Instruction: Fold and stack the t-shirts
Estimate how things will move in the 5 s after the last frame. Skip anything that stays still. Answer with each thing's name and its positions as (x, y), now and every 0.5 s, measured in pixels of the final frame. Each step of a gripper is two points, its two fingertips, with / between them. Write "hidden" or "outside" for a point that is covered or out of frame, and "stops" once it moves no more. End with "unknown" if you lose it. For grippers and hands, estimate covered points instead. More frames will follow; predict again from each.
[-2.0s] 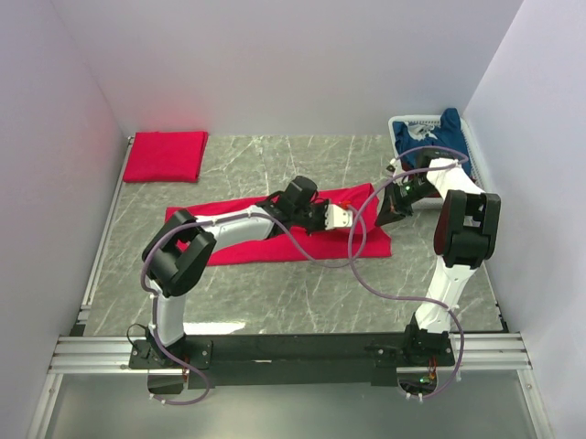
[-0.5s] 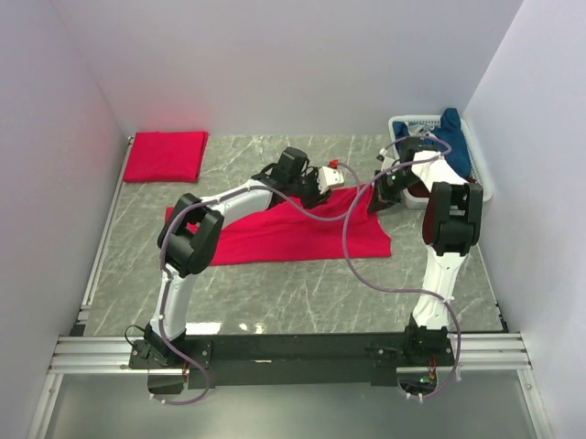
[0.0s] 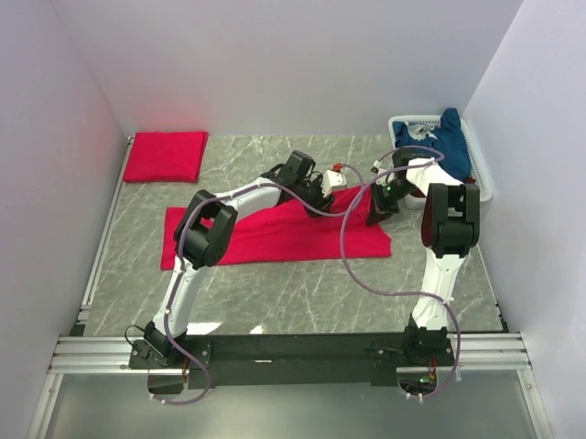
robot's left gripper: (329, 205)/(331, 216) (334, 210)/(335, 217) (338, 213)/(340, 222) (339, 209)/(342, 224) (342, 217)/(342, 217) (336, 212)/(336, 212) (328, 203)/(328, 203) (318, 194)/(322, 202) (257, 180)/(266, 189) (199, 216)/(209, 223) (198, 244)/(206, 253)
robot's right gripper: (367, 225)/(367, 225) (370, 227)/(370, 227) (371, 227)/(371, 227) (371, 228)/(371, 228) (371, 228)/(371, 228) (368, 217)/(368, 217) (362, 199)/(362, 199) (355, 198)/(365, 199) (356, 213)/(362, 213) (356, 233)/(360, 232) (355, 187)/(358, 185)

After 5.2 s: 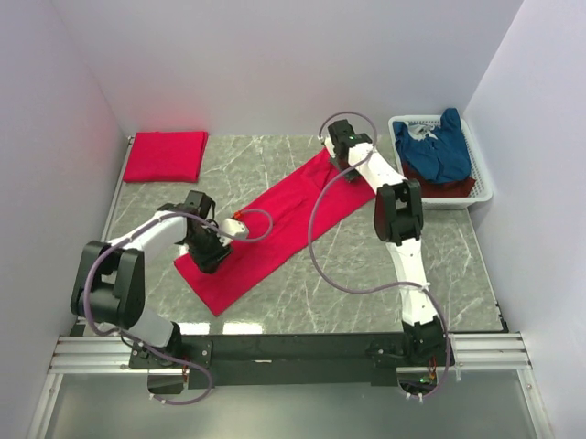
red t-shirt: (277, 229) (277, 229) (280, 231) (308, 252) (309, 252) (309, 252) (305, 250) (299, 248) (298, 247) (291, 245) (286, 244)
robot's left gripper: (208, 261)/(214, 272) (240, 227)/(245, 240) (264, 264)/(265, 271) (336, 287)/(336, 298) (282, 204)/(289, 209) (299, 199)/(304, 198) (286, 200)/(289, 199) (236, 201)/(239, 198) (278, 190)/(282, 188) (276, 198)/(278, 197) (255, 198)/(258, 195)
robot's right gripper: (355, 180)/(359, 177) (357, 170)/(361, 169) (357, 204)/(358, 204) (363, 206)/(363, 206) (346, 209)/(346, 209) (351, 202)/(351, 202) (357, 201)/(357, 201) (352, 197)/(352, 197) (332, 194)/(332, 194) (333, 197)/(333, 197) (329, 193)/(329, 193)

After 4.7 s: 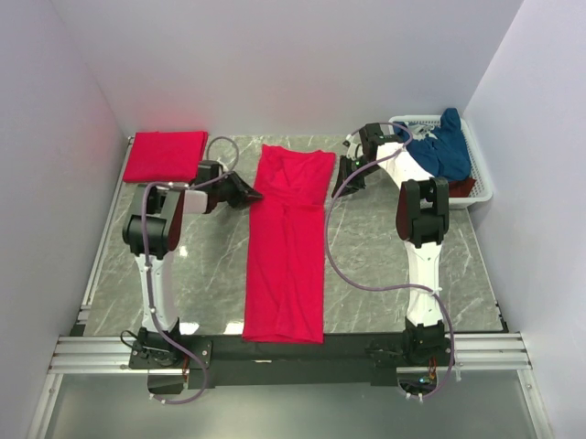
red t-shirt: (288, 243) (285, 245) (284, 245) (285, 240) (291, 221) (293, 216) (293, 216) (287, 228) stops
robot's left gripper: (261, 198)/(262, 196) (256, 188)/(260, 185) (279, 191)/(282, 189) (300, 205)/(303, 202) (301, 176)/(304, 172) (290, 174)/(300, 169) (248, 188)/(260, 188) (225, 196)/(239, 199) (221, 226)/(232, 257) (255, 293)/(248, 319) (261, 307)/(254, 323)
robot's right gripper: (333, 197)/(333, 197) (325, 188)/(325, 188) (305, 184)/(305, 184) (317, 182)/(317, 182) (330, 180)/(330, 180) (333, 202)/(333, 202) (320, 256)/(320, 256) (304, 284)/(304, 284) (308, 223)/(321, 198) (324, 326)/(319, 309) (316, 322)/(311, 309)

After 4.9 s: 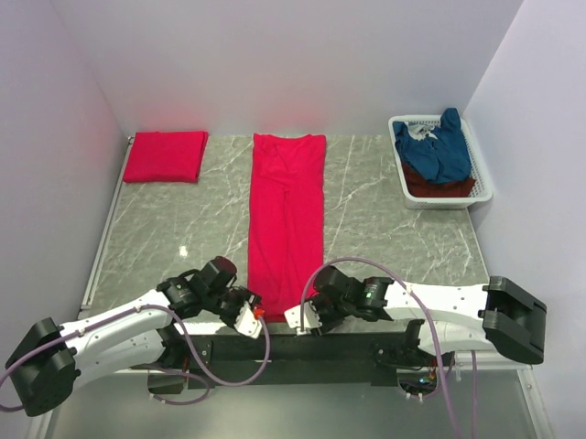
red t-shirt: (287, 229) (287, 229) (287, 229) (287, 225) (287, 213) (287, 201) stops
robot's left gripper: (261, 305)/(254, 321) (261, 313)/(256, 323) (257, 317)/(257, 317) (255, 312)/(255, 312) (252, 267)/(252, 267) (256, 217)/(256, 217) (259, 196)/(259, 196) (257, 184)/(258, 192) (240, 186)/(245, 201) (256, 225)/(262, 228) (256, 243)/(261, 241)
robot's right gripper: (317, 322)/(311, 309) (313, 321)/(309, 314) (314, 316)/(314, 316) (317, 311)/(317, 311) (319, 268)/(319, 268) (316, 219)/(316, 219) (313, 197)/(313, 197) (317, 196)/(316, 186) (322, 185)/(324, 178) (303, 226)/(305, 225) (312, 244)/(314, 244)

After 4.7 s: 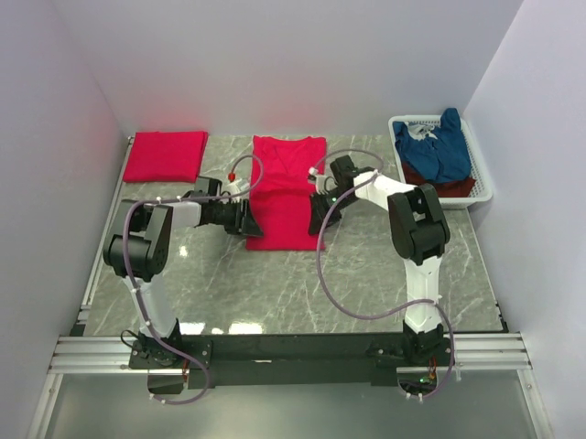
robot's left gripper: (258, 234)/(263, 234) (254, 248)/(259, 246) (279, 259)/(280, 259) (265, 262)/(266, 261) (263, 222)/(265, 222) (265, 204)/(267, 202) (245, 202)/(249, 196) (221, 209)/(230, 227) (250, 257)/(248, 273) (251, 258)/(249, 269) (250, 256)/(249, 259)
robot's right gripper: (309, 233)/(311, 233) (314, 247)/(316, 247) (286, 261)/(287, 261) (309, 263)/(309, 263) (303, 210)/(303, 210) (294, 201)/(294, 201) (310, 188)/(313, 190) (317, 232)/(321, 224) (323, 264)/(324, 254) (321, 261)/(322, 252) (320, 262)/(320, 258)

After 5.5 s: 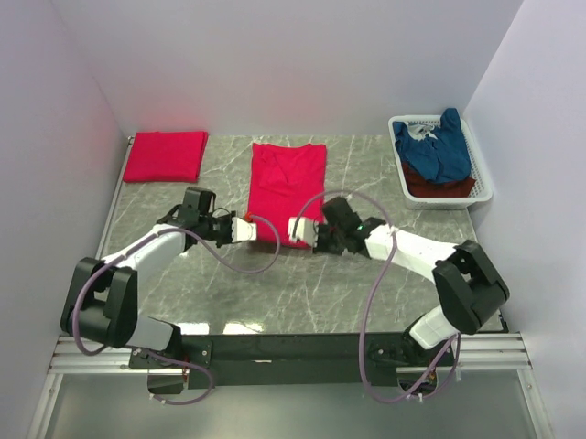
red t-shirt: (287, 196) (285, 202) (286, 234) (284, 226) (284, 231) (283, 267) (286, 277) stops
robot's left gripper: (249, 234)/(249, 234) (247, 247)/(247, 247) (246, 265)/(246, 265) (248, 198)/(248, 198) (251, 205)/(251, 205) (247, 250)/(248, 251) (268, 224)/(271, 237) (285, 247)/(285, 259) (288, 246)/(288, 259) (292, 241)/(292, 252) (289, 251)/(289, 255)
robot's right gripper: (323, 244)/(323, 244) (328, 242)/(328, 242) (333, 258)/(333, 258) (322, 200)/(322, 200) (319, 206)/(319, 206) (322, 248)/(323, 248) (311, 221)/(314, 220) (297, 222)/(298, 223) stops

